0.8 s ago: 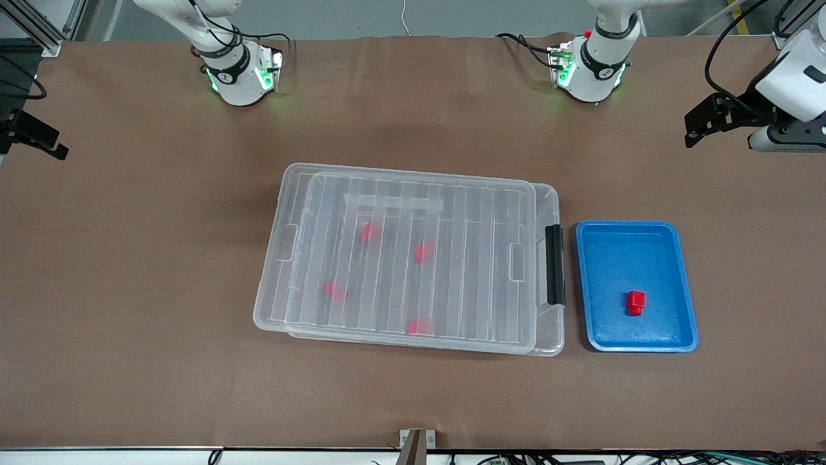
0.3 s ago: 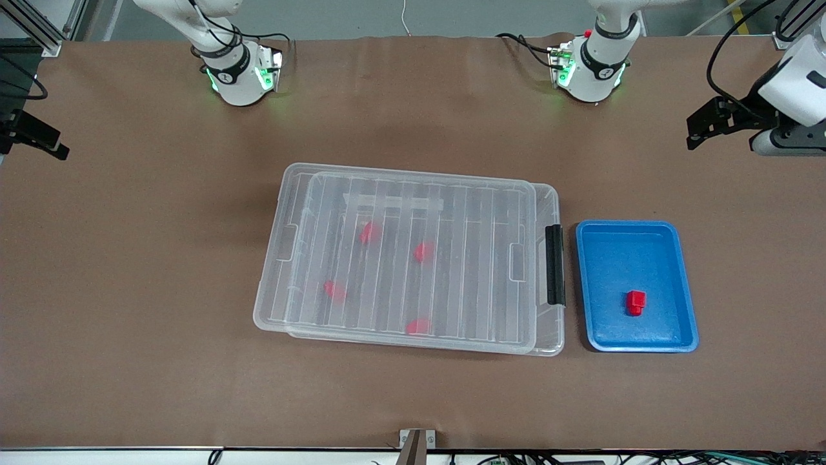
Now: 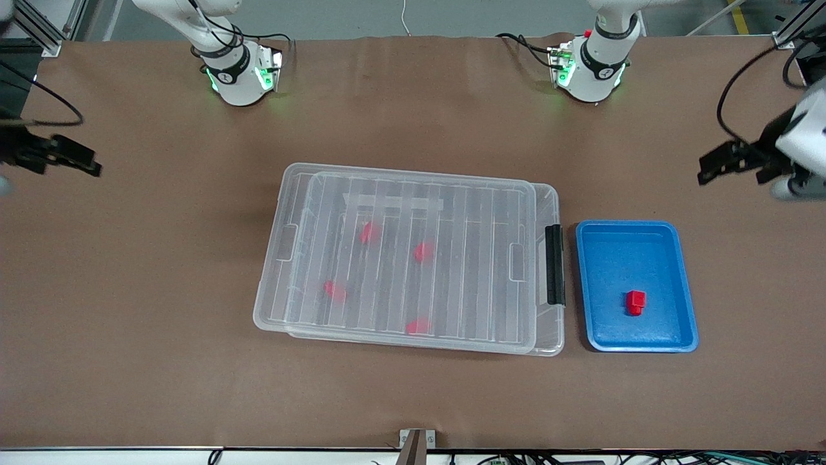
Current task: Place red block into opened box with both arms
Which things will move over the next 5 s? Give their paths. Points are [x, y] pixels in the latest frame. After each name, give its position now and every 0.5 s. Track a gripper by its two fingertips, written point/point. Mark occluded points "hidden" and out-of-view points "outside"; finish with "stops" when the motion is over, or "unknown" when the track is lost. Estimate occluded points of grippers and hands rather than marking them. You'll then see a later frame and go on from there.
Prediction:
red block: [635, 302] [635, 302] [635, 302] [635, 302] [636, 307] [645, 311] [618, 300] hidden hidden hidden hidden
clear plastic box lid: [403, 257] [403, 257] [403, 257] [403, 257] [400, 257] [373, 257] [338, 256] [323, 255] stops
robot's left gripper: [701, 180]/[755, 179] [666, 270]/[710, 270] [631, 301]/[667, 301] [621, 298]/[644, 298] [625, 299]/[638, 299] [637, 304]/[651, 304] [605, 289]/[621, 291] [515, 260]/[530, 260] [483, 258]/[497, 258] [477, 261]/[490, 261] [480, 272]/[504, 272]
robot's right gripper: [47, 169]/[98, 171] [179, 239]/[222, 236] [243, 249]/[282, 245] [239, 250]/[278, 245] [236, 251]/[275, 246] [210, 253]/[250, 249] [174, 248]/[214, 247] [156, 246]/[197, 245] [125, 243]/[173, 245] [50, 169]/[100, 178] [36, 162]/[84, 170]

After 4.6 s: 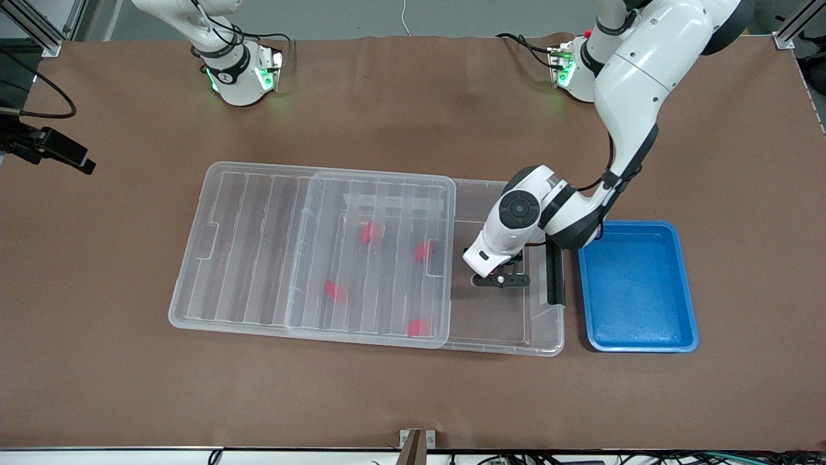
clear plastic box lid: [320, 254] [320, 254] [320, 254] [320, 254] [322, 254] [348, 253] [383, 256] [397, 257] [405, 258] stops
robot's left gripper: [479, 263]/[492, 264] [481, 273]/[512, 272] [527, 265]/[574, 261] [610, 264]/[663, 255] [692, 239]/[749, 231] [699, 191]/[759, 184] [714, 154]/[776, 151] [704, 153]/[765, 151] stops
robot's right gripper: [44, 161]/[93, 171] [36, 162]/[84, 170] [40, 177]/[78, 179] [140, 241]/[143, 240] [181, 249]/[182, 249] [212, 246]/[213, 246] [247, 246]/[248, 246] [266, 247]/[267, 247] [262, 250]/[271, 247] [137, 234]/[180, 234] [21, 163]/[73, 170]

